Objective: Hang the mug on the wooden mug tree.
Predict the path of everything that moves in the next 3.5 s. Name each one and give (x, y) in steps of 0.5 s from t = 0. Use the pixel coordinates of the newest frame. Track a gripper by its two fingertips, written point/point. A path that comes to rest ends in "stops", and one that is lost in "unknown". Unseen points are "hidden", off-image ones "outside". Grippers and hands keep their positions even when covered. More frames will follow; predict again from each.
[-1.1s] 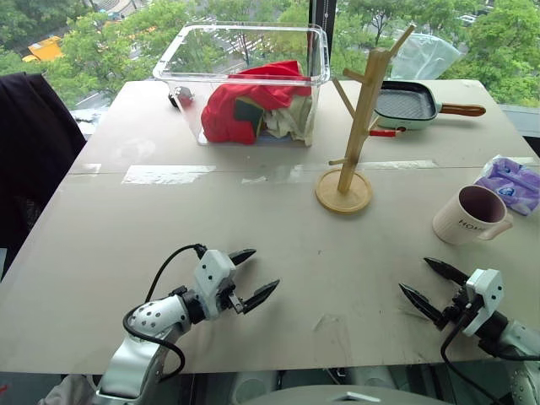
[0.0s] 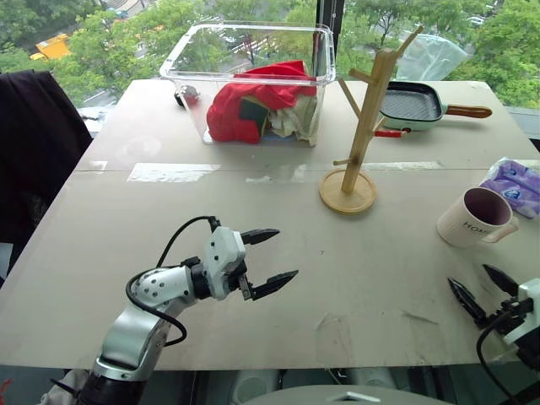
pale pink mug: (472, 216) (472, 216) (471, 217) (463, 220) (439, 208) (416, 178) (388, 164) (370, 165)
left gripper: (280, 231)/(299, 271) (305, 222)/(321, 267) (320, 215)/(335, 262) (315, 206)/(334, 252) (286, 198)/(314, 232) (273, 207)/(301, 240) stops
right gripper: (447, 277)/(483, 265) (471, 252)/(508, 247) (483, 232)/(514, 230) (477, 231)/(486, 224) (455, 205)/(459, 196) (426, 153)/(428, 145) (399, 142)/(405, 123) (386, 147)/(397, 111)

